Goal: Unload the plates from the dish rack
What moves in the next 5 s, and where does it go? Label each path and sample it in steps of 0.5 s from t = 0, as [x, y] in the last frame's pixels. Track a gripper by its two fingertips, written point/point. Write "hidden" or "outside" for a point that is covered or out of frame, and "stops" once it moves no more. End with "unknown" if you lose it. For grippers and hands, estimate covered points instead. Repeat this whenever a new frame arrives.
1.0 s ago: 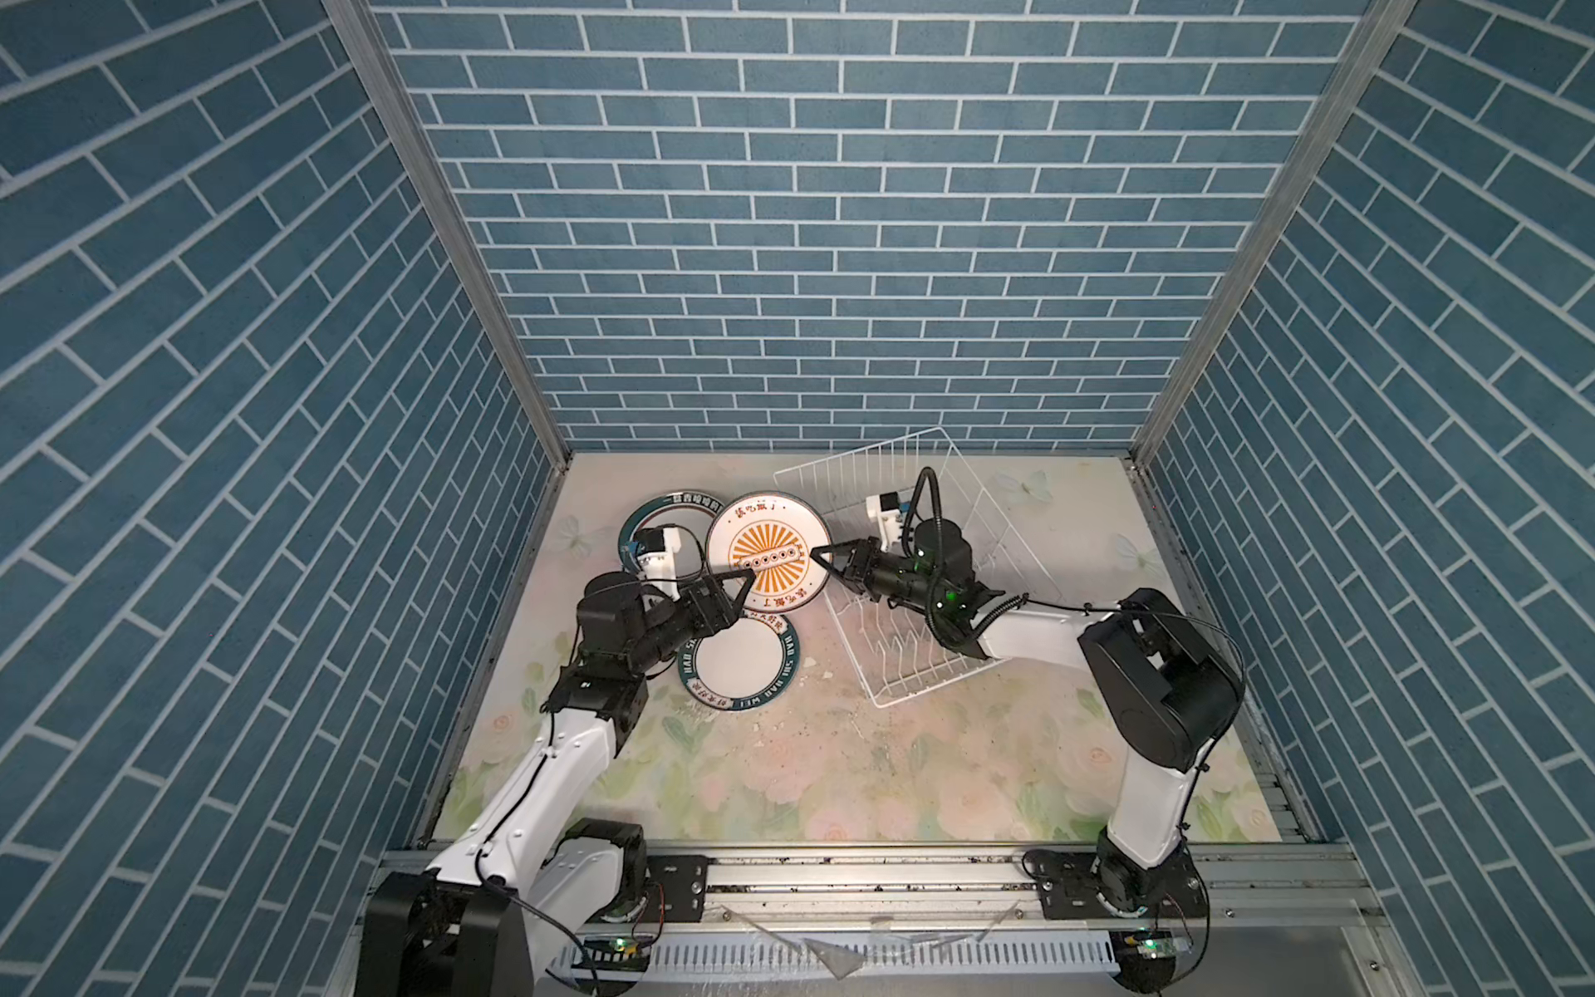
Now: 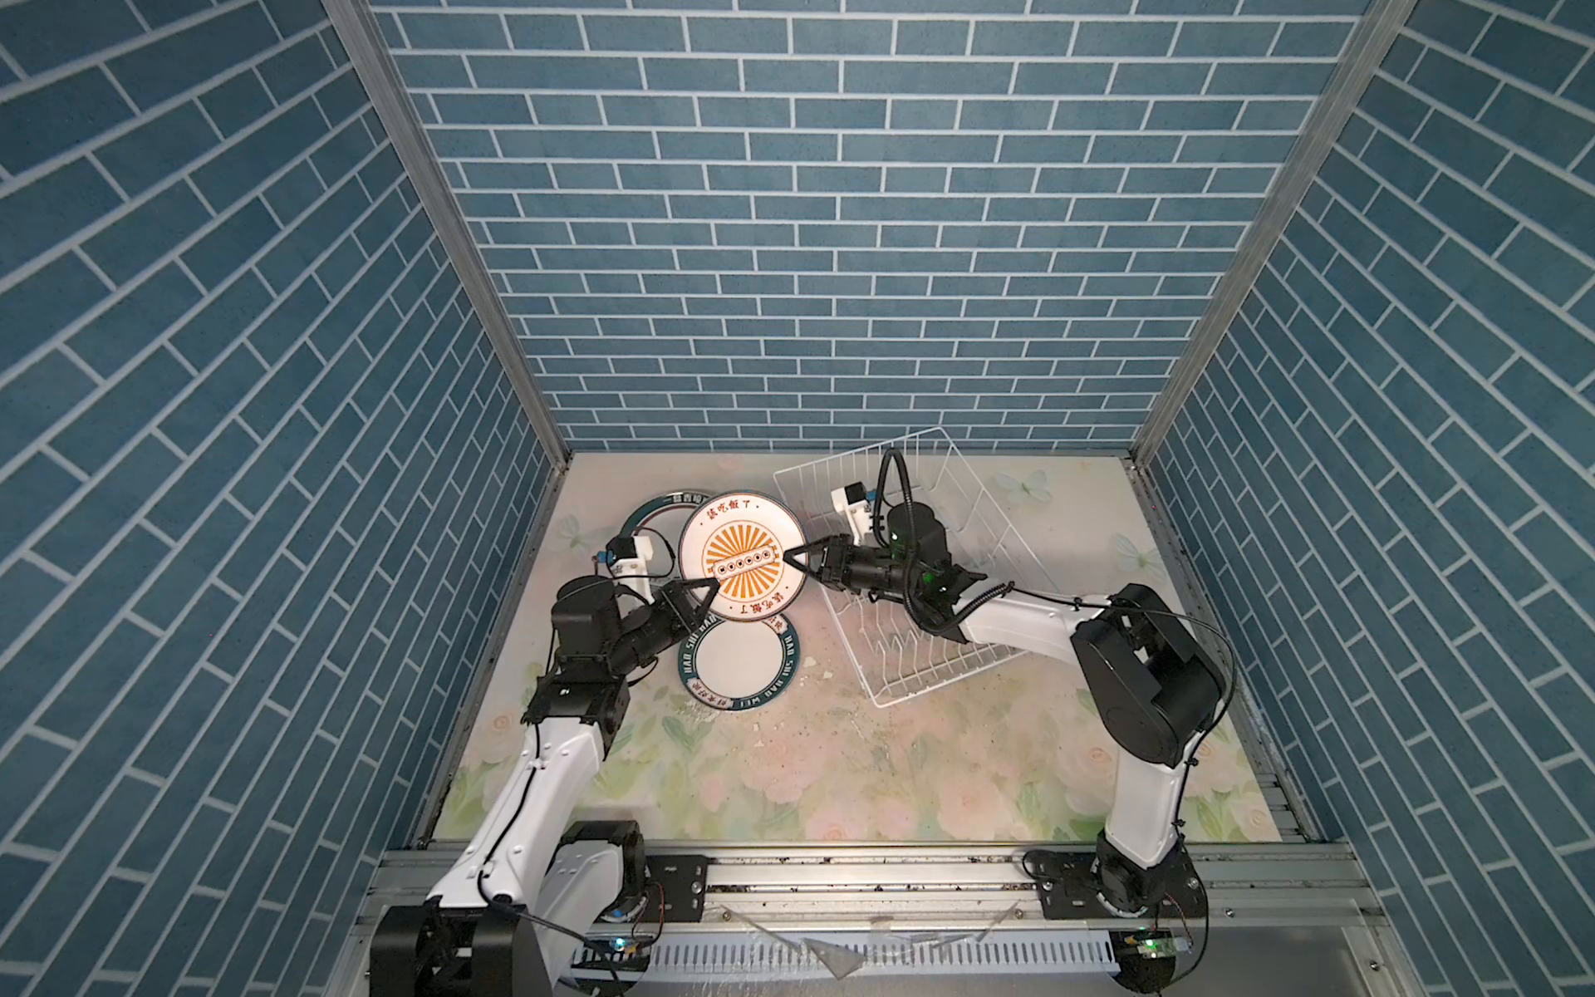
white plate with orange sunburst: [743, 556] [718, 564] [651, 597] [618, 647] [676, 667] [700, 646] [717, 635] [728, 632] [730, 643] stops
robot's left gripper: [714, 585]/[717, 583] [694, 578]/[696, 577] [621, 624]/[625, 623] [596, 687]/[600, 684] [655, 699]/[657, 697] [686, 678]/[688, 676] [698, 657]/[700, 655] [706, 656]/[707, 654] [707, 669]/[709, 666] [703, 682]/[713, 668] [688, 688]/[711, 665]
robot's right gripper: [783, 557]/[786, 559] [801, 554]/[815, 556] [920, 582]/[944, 576] [983, 646]/[1009, 640] [976, 663]/[1001, 656] [974, 669]/[999, 662] [963, 679]/[988, 670] stops

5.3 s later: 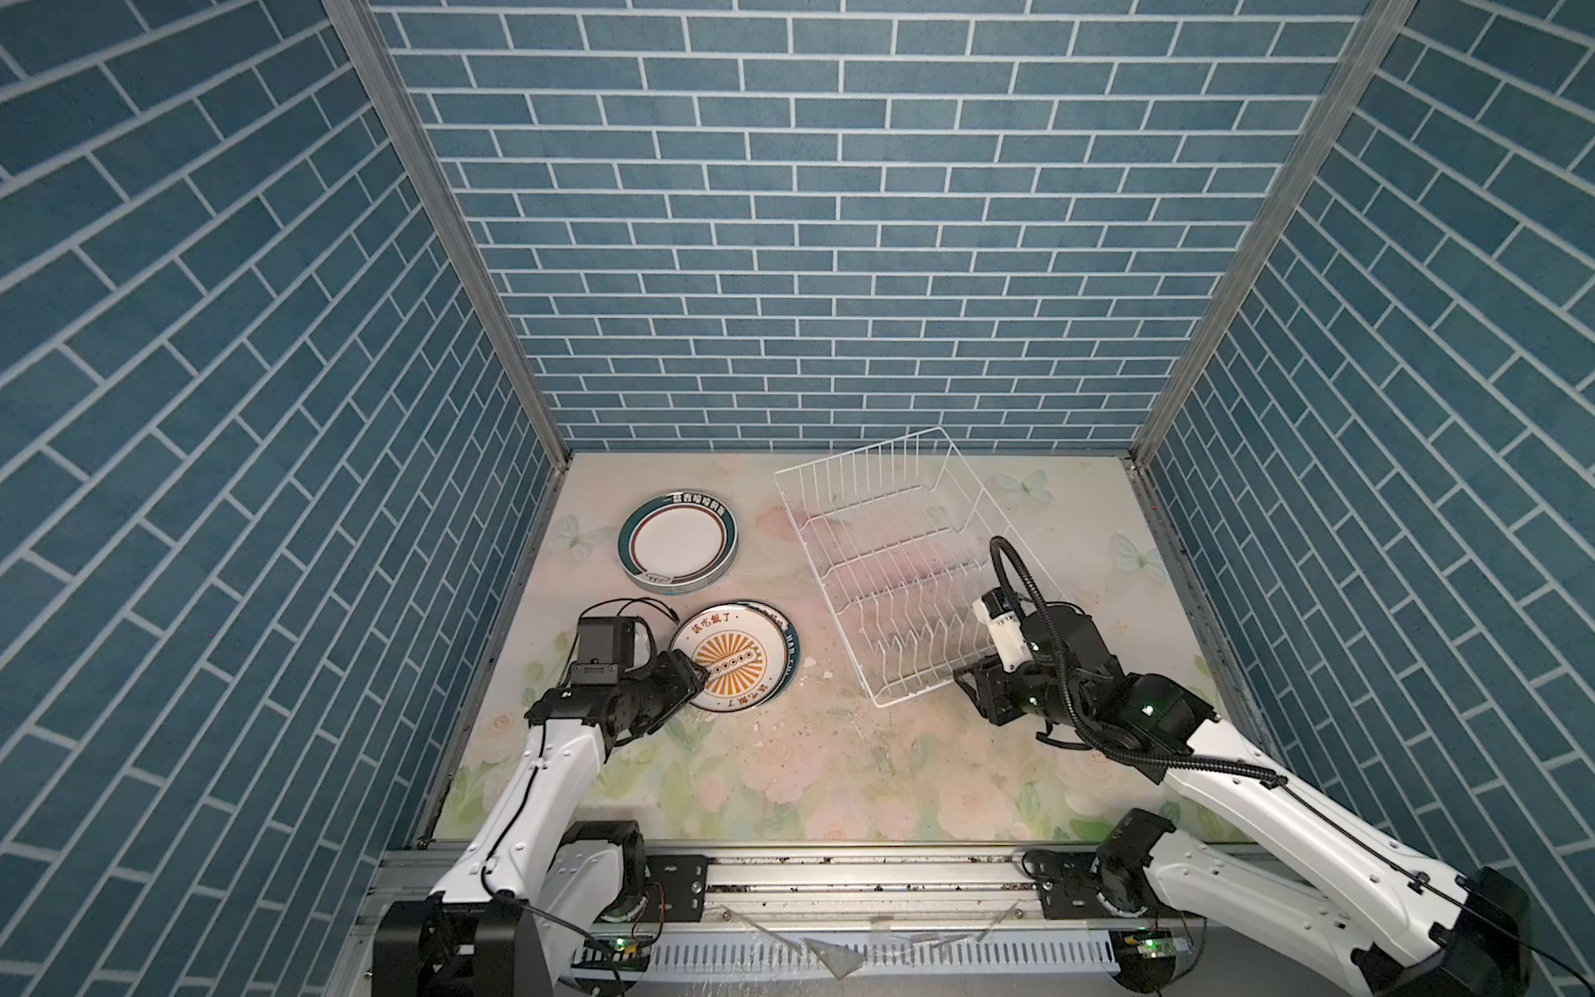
robot's left gripper: [681, 697]/[707, 674] [686, 690]/[715, 669] [682, 686]/[718, 664] [605, 624]/[669, 594] [598, 599]/[665, 585] [606, 579]/[672, 574] [616, 579]/[681, 579] stops
robot's right gripper: [955, 676]/[979, 666] [955, 675]/[979, 665] [957, 673]/[982, 663] [1042, 590]/[1120, 593] [1118, 568]/[1195, 593] [1086, 583]/[1155, 599] [1080, 574]/[1148, 590] [1073, 579]/[1141, 591] [1051, 576]/[1117, 581] stops

